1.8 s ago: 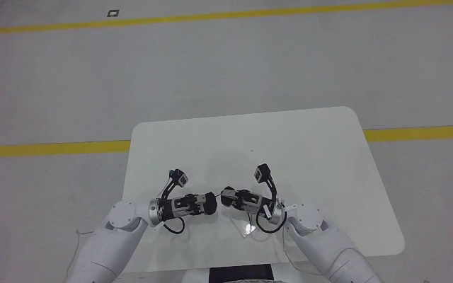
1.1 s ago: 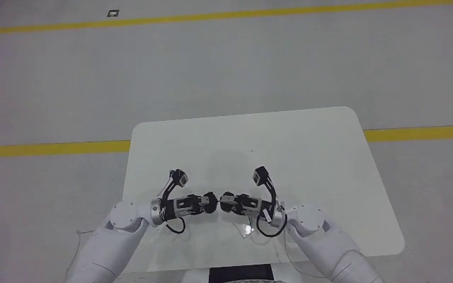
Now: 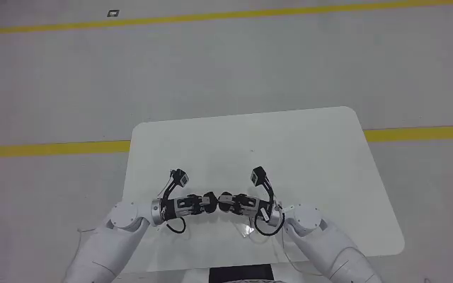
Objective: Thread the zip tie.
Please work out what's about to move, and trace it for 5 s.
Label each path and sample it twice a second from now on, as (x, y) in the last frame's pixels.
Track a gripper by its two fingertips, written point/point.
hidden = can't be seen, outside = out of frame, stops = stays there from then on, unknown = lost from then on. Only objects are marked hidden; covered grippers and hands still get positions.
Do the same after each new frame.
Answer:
black zip tie: (210, 202) (210, 202) (207, 201) (206, 199) (201, 199) (199, 197) stops
robot's left gripper: (217, 200)/(217, 200) (217, 201)/(217, 200) (214, 200)/(214, 199) (215, 200)/(215, 199) (206, 201)/(206, 201) (205, 196)/(205, 196) stops
robot's right gripper: (218, 198)/(218, 199) (218, 199)/(218, 199) (227, 187)/(226, 199) (233, 185)/(230, 202) (233, 185)/(230, 202) (233, 185)/(230, 202) (233, 185)/(230, 202) (232, 192)/(242, 201) (223, 224)/(252, 218) (225, 220)/(257, 214) (226, 228)/(261, 214)

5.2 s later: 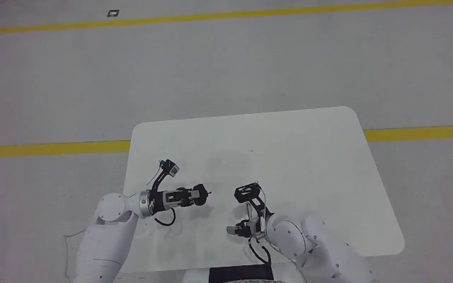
black zip tie: (249, 214) (249, 214) (249, 214) (249, 214) (249, 214) (249, 214) (249, 214) (249, 214) (245, 215) (239, 217) (237, 218)
robot's right gripper: (225, 231)/(261, 216) (221, 235)/(256, 217) (223, 230)/(249, 217) (235, 225)/(247, 218) (237, 221)/(250, 215) (240, 218)/(252, 212) (242, 217)/(251, 213) (245, 215)/(245, 215) (240, 217)/(240, 217) (237, 217)/(238, 217) (234, 219)/(241, 215)

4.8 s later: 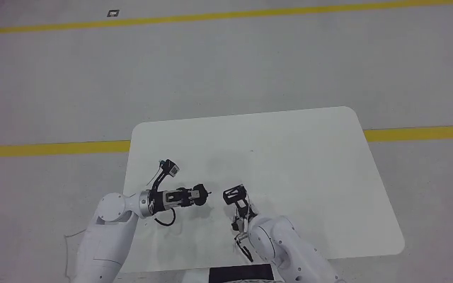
black zip tie: (237, 218) (237, 217) (234, 214) (231, 211) (227, 194) (224, 183) (223, 180) (222, 180) (220, 181) stops
robot's right gripper: (236, 218)/(238, 217) (235, 218)/(241, 215) (236, 216)/(236, 216) (228, 210)/(228, 210) (226, 188)/(226, 188) (222, 185)/(222, 185) (221, 179)/(221, 179) (220, 179)/(220, 179) (219, 180)/(219, 180) (216, 182)/(217, 182) (216, 183)/(217, 183)

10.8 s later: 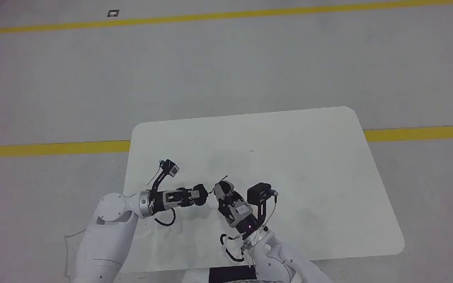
black zip tie: (217, 184) (217, 184) (216, 184) (216, 185) (217, 184) (218, 184) (220, 182) (225, 179) (228, 177) (226, 178) (223, 179)
robot's right gripper: (215, 184)/(216, 184) (215, 184)/(215, 184) (215, 184)/(215, 183) (215, 184)/(215, 184) (216, 183)/(217, 183) (216, 183)/(216, 183) (216, 182)/(216, 182) (220, 179)/(220, 179) (226, 176)/(227, 176) (222, 178)/(223, 178) (220, 178)/(220, 178)

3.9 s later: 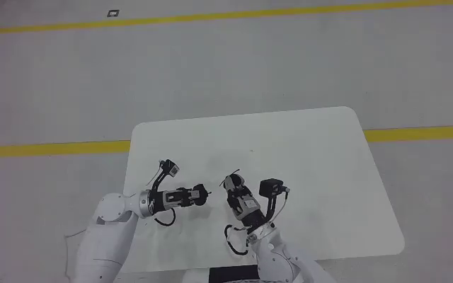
black zip tie: (229, 177) (226, 178) (224, 179) (222, 180) (220, 183) (220, 183) (220, 183) (219, 183) (217, 185) stops
robot's right gripper: (226, 176)/(226, 176) (223, 178)/(224, 177) (220, 178)/(220, 178) (219, 180)/(219, 180) (218, 181)/(218, 181) (217, 182)/(217, 182) (219, 181)/(219, 181) (217, 183)/(217, 183) (217, 184)/(218, 184) (213, 187)/(213, 186) (214, 185)/(214, 185)

